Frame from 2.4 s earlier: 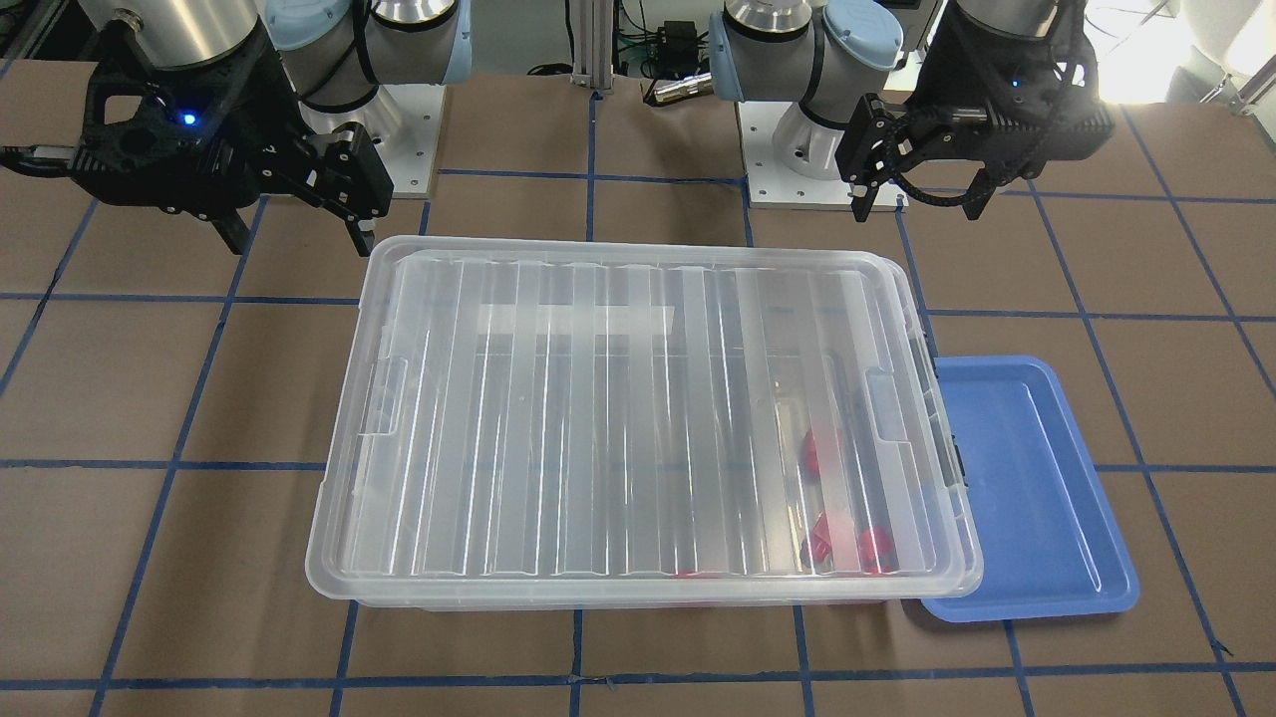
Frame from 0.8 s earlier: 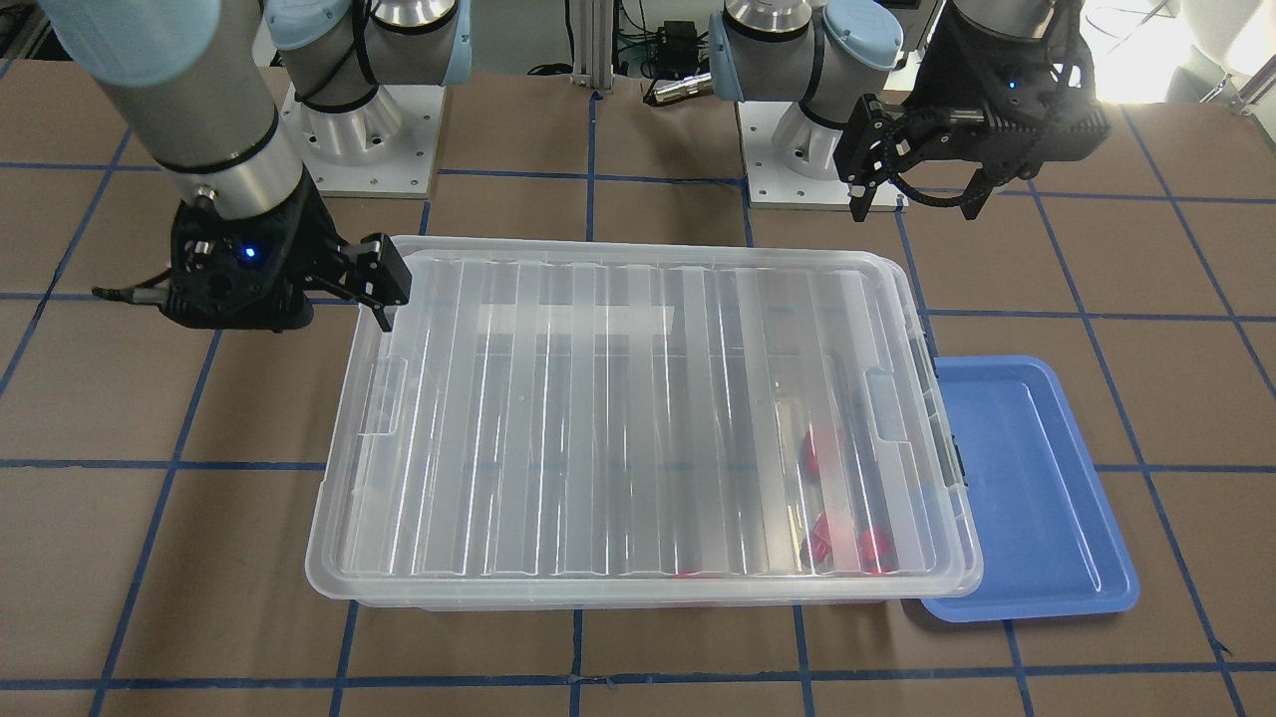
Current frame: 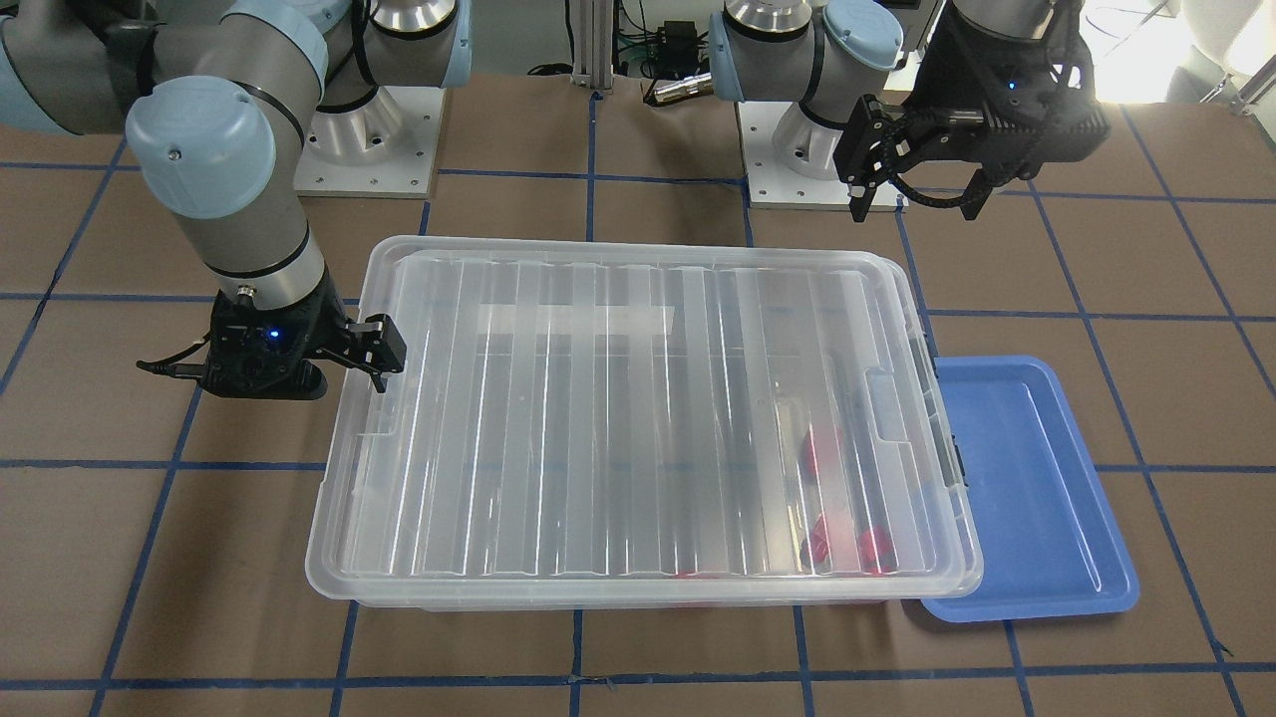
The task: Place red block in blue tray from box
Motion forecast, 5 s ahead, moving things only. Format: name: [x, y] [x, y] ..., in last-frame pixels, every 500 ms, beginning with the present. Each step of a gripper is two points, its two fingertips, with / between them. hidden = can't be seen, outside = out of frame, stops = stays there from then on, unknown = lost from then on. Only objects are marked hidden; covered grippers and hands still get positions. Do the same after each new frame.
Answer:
clear plastic box lid: [642, 414] [582, 415] [522, 416] [467, 415] [435, 414] stops
robot's left gripper: [959, 215]/[860, 217] [959, 216]/[860, 217] [960, 216]/[860, 217] [959, 216]/[860, 217] [959, 217]/[860, 217] [960, 224]/[860, 225] [943, 266]/[849, 266] [897, 360]/[814, 361] [869, 394]/[794, 397] [854, 399]/[782, 404] [845, 406]/[775, 411]
robot's right gripper: [380, 383]/[291, 381] [343, 393]/[251, 388] [271, 398]/[175, 394] [190, 395]/[91, 394] [173, 391]/[73, 390] [160, 391]/[56, 390] [184, 309]/[72, 308] [336, 274]/[225, 269] [364, 282]/[252, 277] stops

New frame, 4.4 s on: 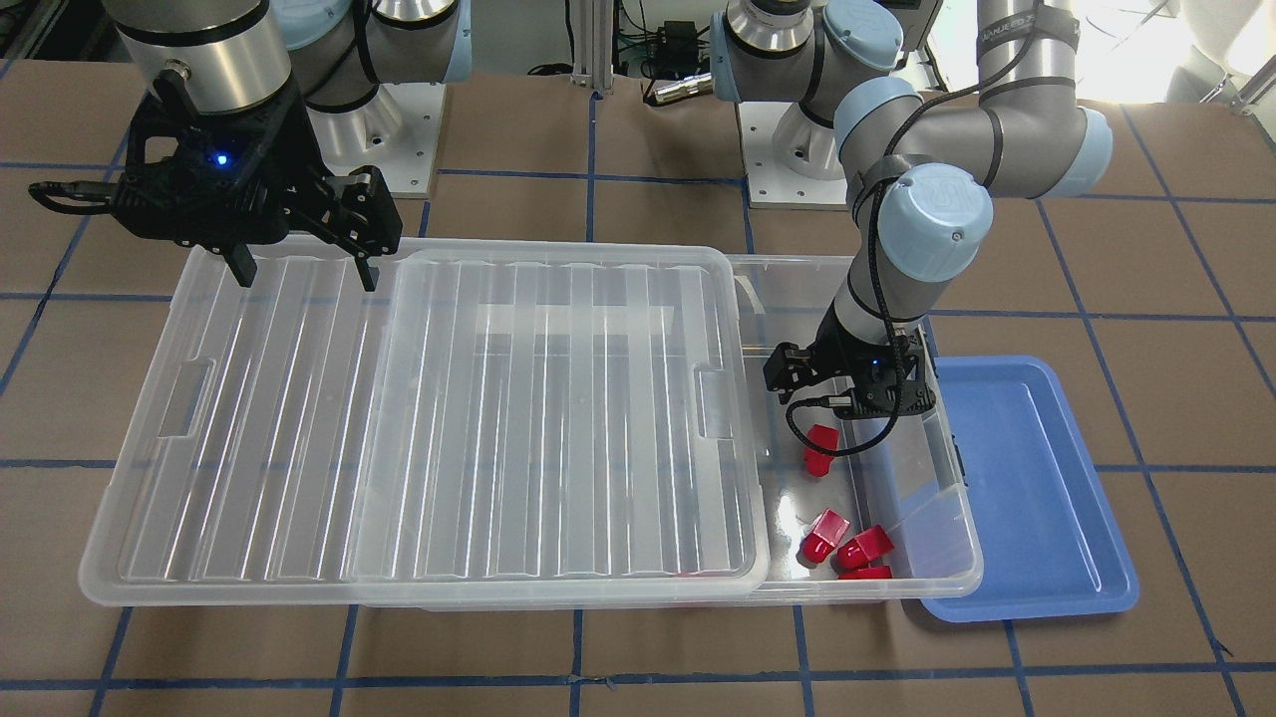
red block: [819, 450] [819, 450] [819, 450] [819, 450] [819, 450] [817, 451] [815, 452] [813, 452] [813, 453] [849, 449] [936, 438]
robot's left gripper: [856, 398]/[783, 404] [846, 405]/[776, 410] [834, 417]/[766, 422] [833, 440]/[765, 444] [834, 451]/[766, 453] [834, 452]/[767, 455] [826, 456]/[771, 459] [825, 459]/[775, 462] [814, 461]/[789, 463] [830, 442]/[803, 444] [905, 396]/[875, 399]

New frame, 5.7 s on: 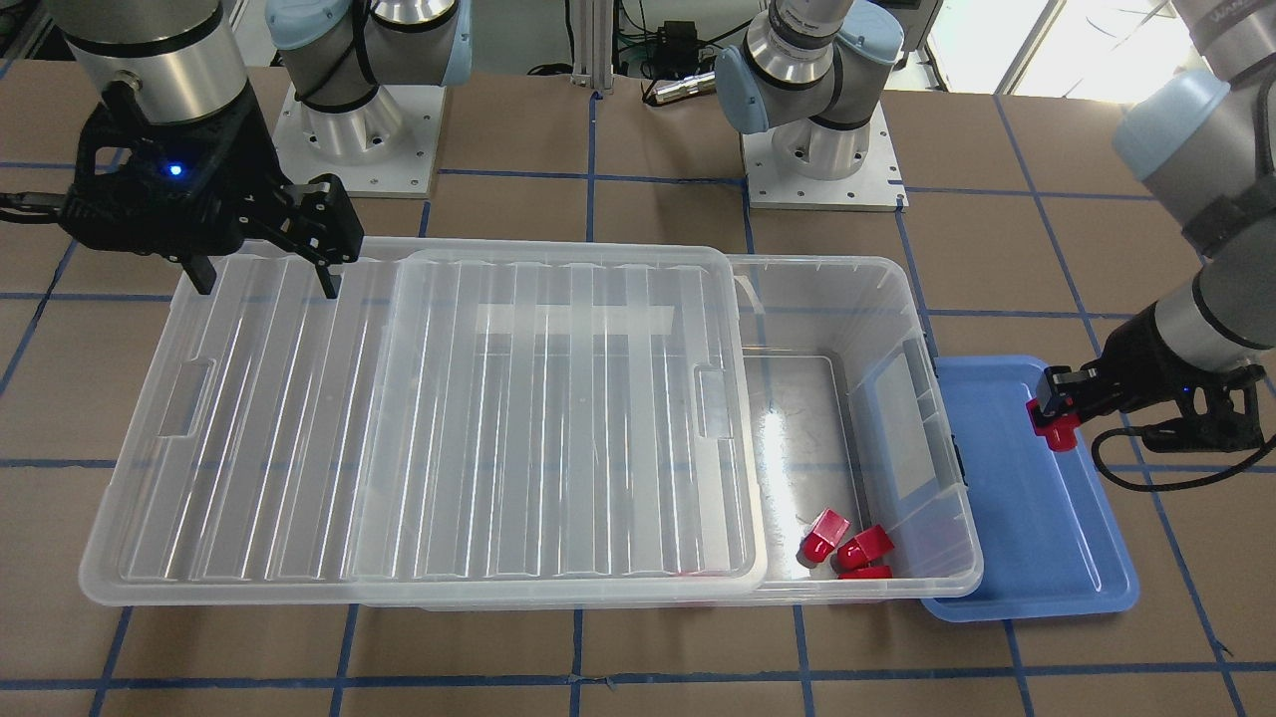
clear plastic box lid: [433, 414] [433, 414] [433, 414] [433, 414] [436, 414] [458, 414] [504, 414] [577, 414] [634, 415] [641, 416] [644, 416]
red block: [1053, 422] [1038, 434] [1022, 445] [1011, 454] stops
robot's left gripper: [1061, 423]/[1034, 423] [1032, 456]/[1010, 458] [1022, 461]/[1000, 463] [1089, 456]/[1023, 459] [1061, 389]/[967, 390] [953, 310]/[853, 303] [956, 298]/[856, 293] [961, 291]/[861, 288] stops
robot's right gripper: [329, 290]/[214, 286] [202, 297]/[80, 298] [81, 306]/outside [113, 354]/[11, 366] [138, 361]/[42, 372] [159, 362]/[66, 369] [218, 363]/[132, 366] [290, 362]/[205, 361] [345, 365]/[259, 365] [333, 368]/[241, 369] [337, 288]/[232, 288]

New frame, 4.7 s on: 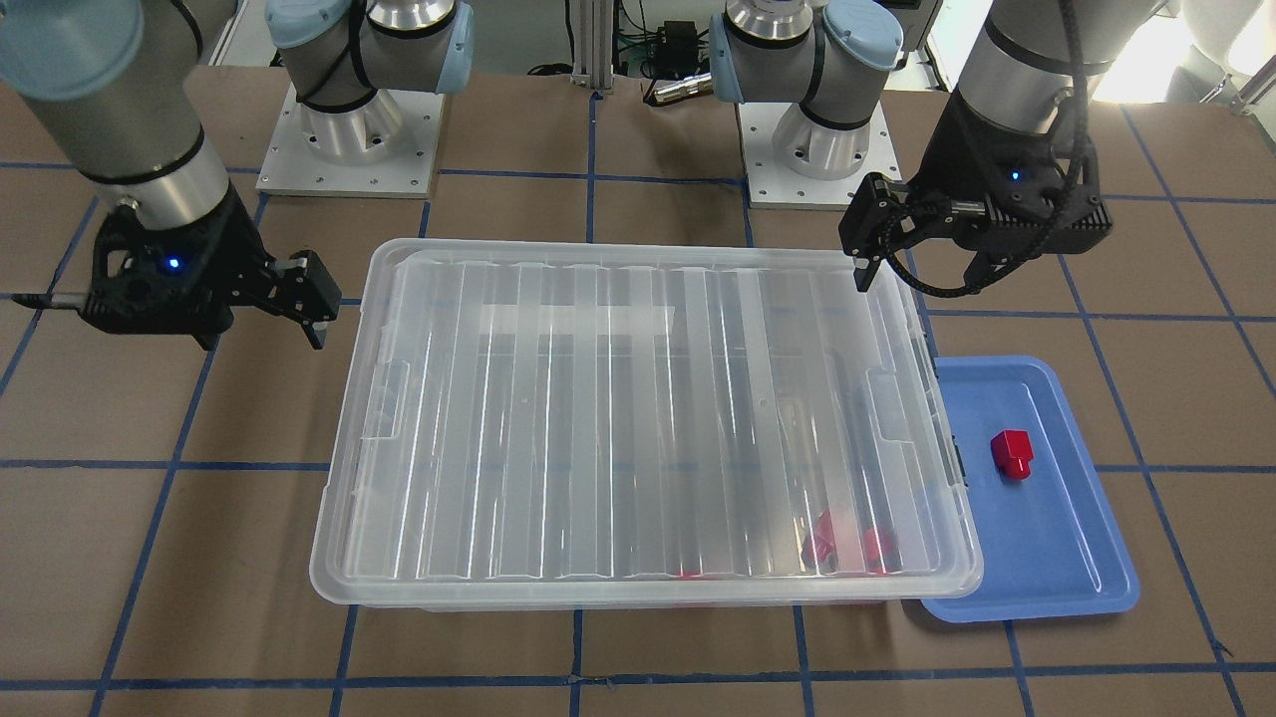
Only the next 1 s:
robot's right gripper: [320, 343]/[222, 344] [367, 267]/[260, 268] [386, 257]/[279, 258]

